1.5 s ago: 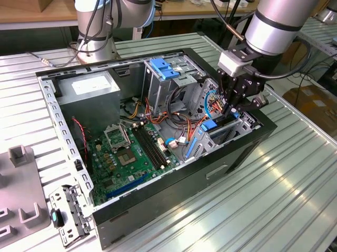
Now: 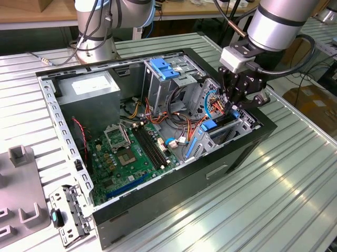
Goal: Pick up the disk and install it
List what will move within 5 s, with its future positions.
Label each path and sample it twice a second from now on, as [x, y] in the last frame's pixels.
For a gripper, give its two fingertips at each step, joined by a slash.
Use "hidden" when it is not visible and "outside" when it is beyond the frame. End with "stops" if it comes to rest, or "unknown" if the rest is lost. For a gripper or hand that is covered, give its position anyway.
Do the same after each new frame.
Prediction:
gripper: [227, 109]/[230, 112] [229, 110]/[229, 110] [229, 110]/[229, 110] [229, 110]/[229, 110] [229, 110]/[229, 110] [227, 111]/[227, 111] [227, 110]/[227, 110] [229, 107]/[229, 107] [232, 97]/[232, 97] [228, 95]/[229, 95] [225, 91]/[225, 91]

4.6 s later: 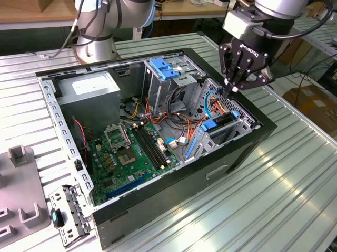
gripper: [228, 94]/[228, 94] [224, 89]/[224, 90] [221, 87]/[221, 87] [221, 87]/[221, 87] [219, 87]/[222, 89] [219, 85]/[223, 89] [220, 86]/[225, 89] [219, 89]/[223, 92] [220, 92]/[222, 93] stops

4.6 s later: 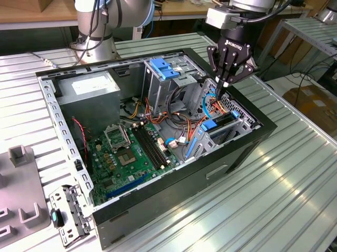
gripper: [221, 93]/[221, 93] [221, 93]/[222, 94] [220, 95]/[222, 97] [221, 98]/[222, 98] [222, 99]/[223, 100] [221, 100]/[225, 103] [221, 102]/[223, 104] [221, 103]/[223, 104] [221, 103]/[223, 104] [218, 104]/[220, 105] [215, 104]/[217, 106]

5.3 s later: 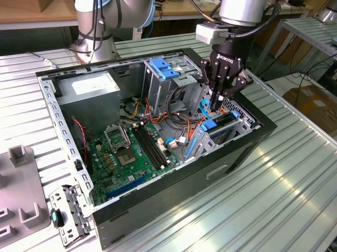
gripper: [215, 105]/[217, 106] [216, 106]/[218, 108] [218, 108]/[220, 110] [218, 109]/[220, 110] [218, 109]/[220, 111] [218, 109]/[220, 111] [219, 110]/[221, 111] [220, 111]/[222, 112] stops

